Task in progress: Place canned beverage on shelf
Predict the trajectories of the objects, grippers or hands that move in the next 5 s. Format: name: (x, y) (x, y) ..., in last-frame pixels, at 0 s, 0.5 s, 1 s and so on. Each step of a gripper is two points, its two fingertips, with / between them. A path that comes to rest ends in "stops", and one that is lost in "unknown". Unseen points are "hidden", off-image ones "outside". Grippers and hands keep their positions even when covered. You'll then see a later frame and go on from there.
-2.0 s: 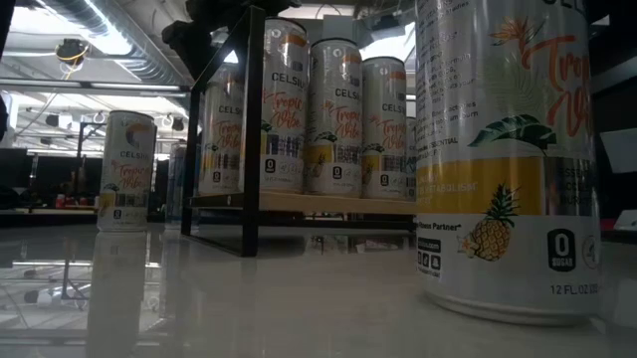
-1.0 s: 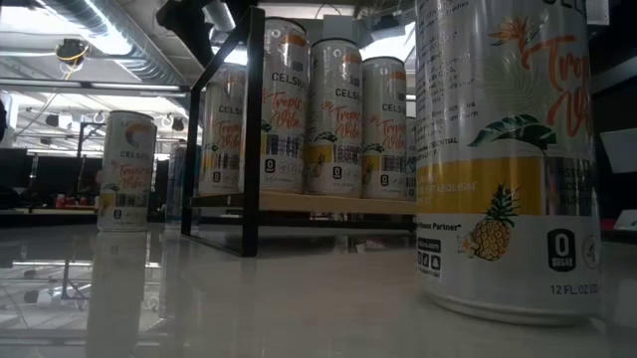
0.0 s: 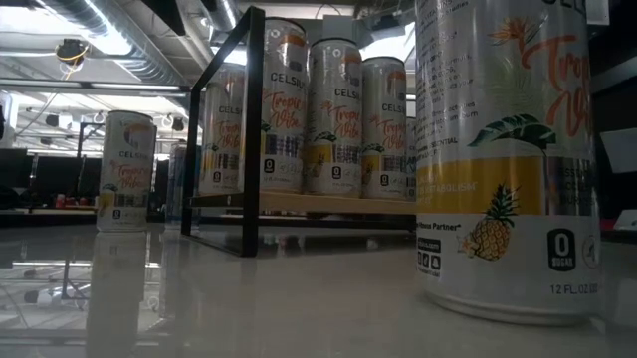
white Celsius can: (506, 137) (506, 137) (506, 137) (506, 137) (500, 122) (490, 97) (480, 73) (461, 84) (437, 120) (431, 132) (421, 134)
robot's left gripper: (185, 36)/(213, 13) (187, 35)/(215, 11) (193, 33)/(222, 7) stops
robot's right gripper: outside outside outside outside outside outside outside (461, 17)/(432, 41) (434, 69)/(413, 85) (423, 77)/(404, 92) (414, 84)/(394, 100)

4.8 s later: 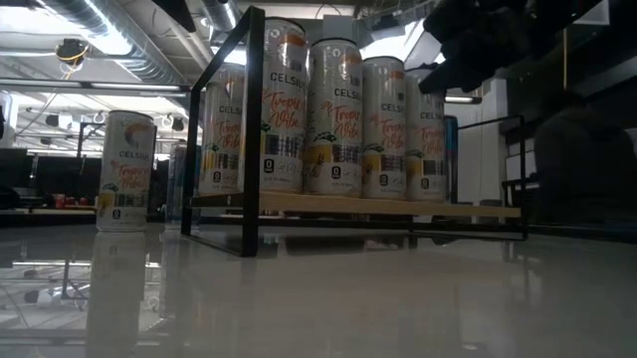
white Celsius can: (425, 134) (414, 134) stops
white Celsius can: (382, 128) (372, 127) stops
robot's right gripper: (416, 85)/(396, 100) (405, 88)/(386, 102) (402, 82)/(383, 98) (403, 84)/(384, 100) (409, 80)/(380, 104) (413, 57)/(387, 81) (451, 38)/(428, 69) (487, 80)/(464, 105) (485, 122)/(467, 135) (470, 150)/(456, 153) (460, 151)/(449, 148)

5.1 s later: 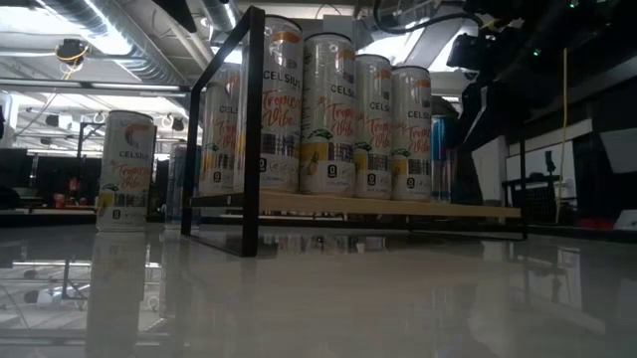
robot's left gripper: (196, 33)/(225, 6) (196, 33)/(226, 6) (196, 33)/(226, 6) (196, 33)/(226, 6) (196, 33)/(226, 6) (196, 33)/(226, 6) (203, 31)/(233, 1) (203, 31)/(233, 1) (204, 30)/outside (198, 16)/outside outside
robot's right gripper: (459, 151)/(448, 147) (451, 148)/(441, 143) (451, 148)/(441, 143) (457, 138)/(444, 141) (517, 71)/(473, 111) outside/(561, 80) outside/(618, 126) outside/(633, 206) outside outside outside

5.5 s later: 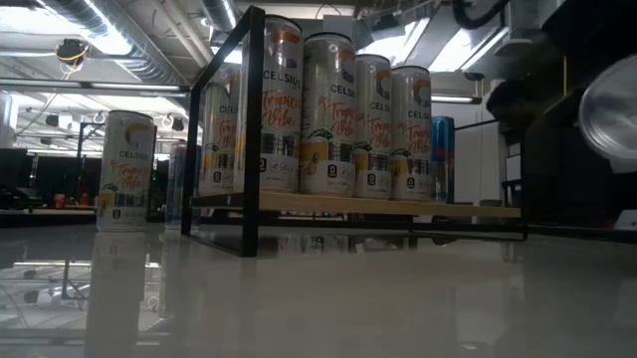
blue and silver Red Bull can: (625, 107) (613, 68) (609, 60) (607, 42) (602, 27) (593, 14) (573, 10) (562, 8) (557, 8) (552, 9) (546, 11)
robot's left gripper: outside (416, 41)/outside (422, 34)/outside outside outside outside outside outside outside stops
robot's right gripper: outside outside outside outside outside outside/(585, 57) outside/(550, 42) outside/(539, 50) outside/(541, 50) outside/(543, 61) outside/(549, 85)

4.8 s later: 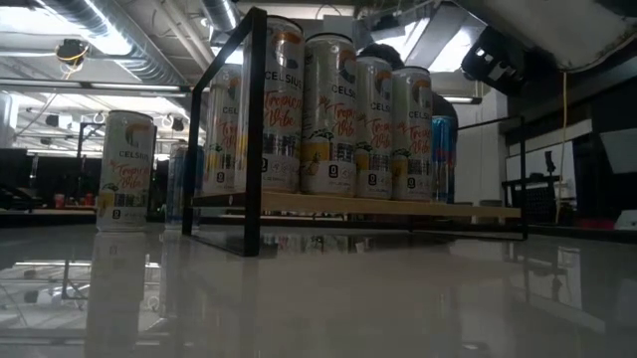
robot's right gripper: outside/(538, 67) outside/(573, 111) outside/(567, 60) outside/(533, 39) outside outside outside outside outside outside outside

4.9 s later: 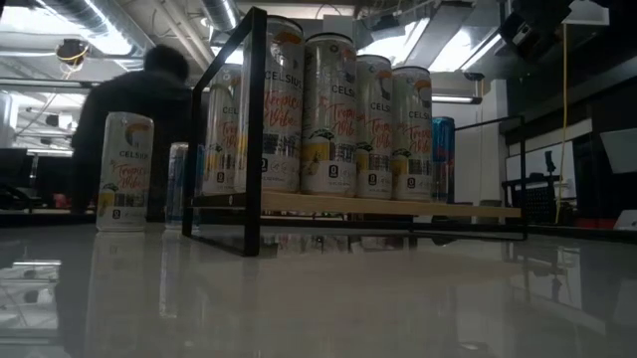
blue and silver Red Bull can: hidden hidden hidden hidden hidden hidden hidden (463, 41) (463, 84) (440, 118) (428, 134)
robot's right gripper: outside outside outside outside outside outside outside (485, 7)/(465, 27) (478, 65)/(458, 77) (446, 101)/(427, 108) (430, 122)/(412, 126)

